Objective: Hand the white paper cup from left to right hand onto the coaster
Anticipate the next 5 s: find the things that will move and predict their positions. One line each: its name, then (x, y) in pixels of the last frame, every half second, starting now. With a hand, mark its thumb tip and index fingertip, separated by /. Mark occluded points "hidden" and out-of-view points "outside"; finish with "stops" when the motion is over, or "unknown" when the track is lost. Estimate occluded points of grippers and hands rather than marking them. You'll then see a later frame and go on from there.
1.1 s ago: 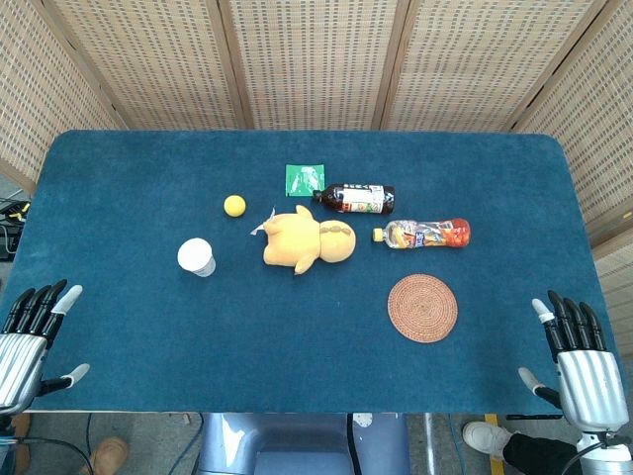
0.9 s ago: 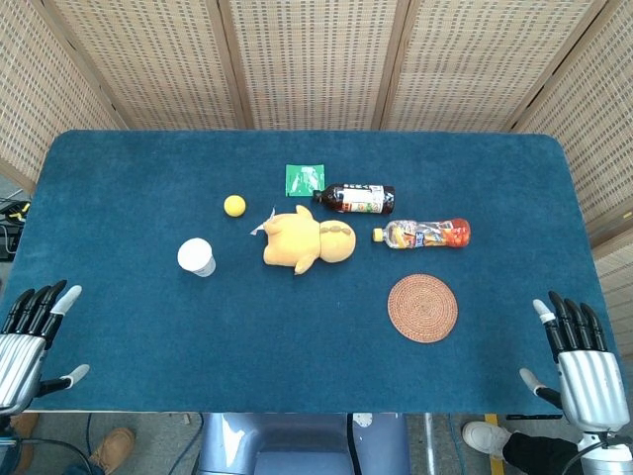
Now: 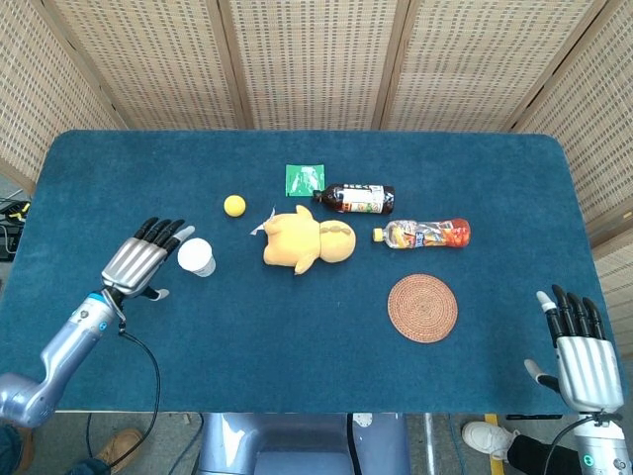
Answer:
white paper cup: (197, 257) (197, 257) (198, 258) (226, 280) (281, 313) (308, 320) stops
left robot hand: (167, 292)/(192, 229) (191, 277)/(216, 217) (196, 274)/(208, 237) (222, 297)/(238, 260) (272, 329)/(301, 298) (295, 339)/(342, 310) (276, 311)/(328, 267) (173, 301)/(185, 234) (107, 314)/(95, 237) (105, 319)/(94, 241) (107, 320)/(97, 242)
right robot hand: (527, 362)/(539, 294) (527, 361)/(538, 294) (530, 360)/(542, 295) (530, 361)/(542, 295) (538, 359)/(551, 295) (545, 358)/(561, 293) (542, 359)/(556, 294) (514, 359)/(518, 293) (443, 353)/(420, 294) (377, 348)/(338, 298) (331, 344)/(293, 303)

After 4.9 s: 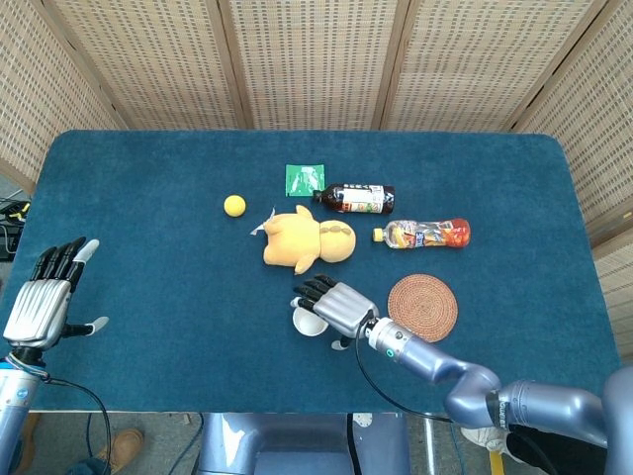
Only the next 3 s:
white paper cup: (311, 318) (312, 319) (380, 298) (423, 310) (427, 307) (430, 302) (430, 302)
left robot hand: (107, 320)/(97, 241) (108, 320)/(98, 242) (113, 324)/(107, 247) (115, 327)/(113, 250) (117, 328)/(114, 252) (113, 332)/(111, 256) (104, 347)/(99, 271)
right robot hand: (333, 345)/(293, 302) (317, 337)/(296, 310) (380, 311)/(362, 284) (424, 320)/(411, 293) (428, 320)/(410, 285) (442, 326)/(415, 268) (480, 337)/(468, 273)

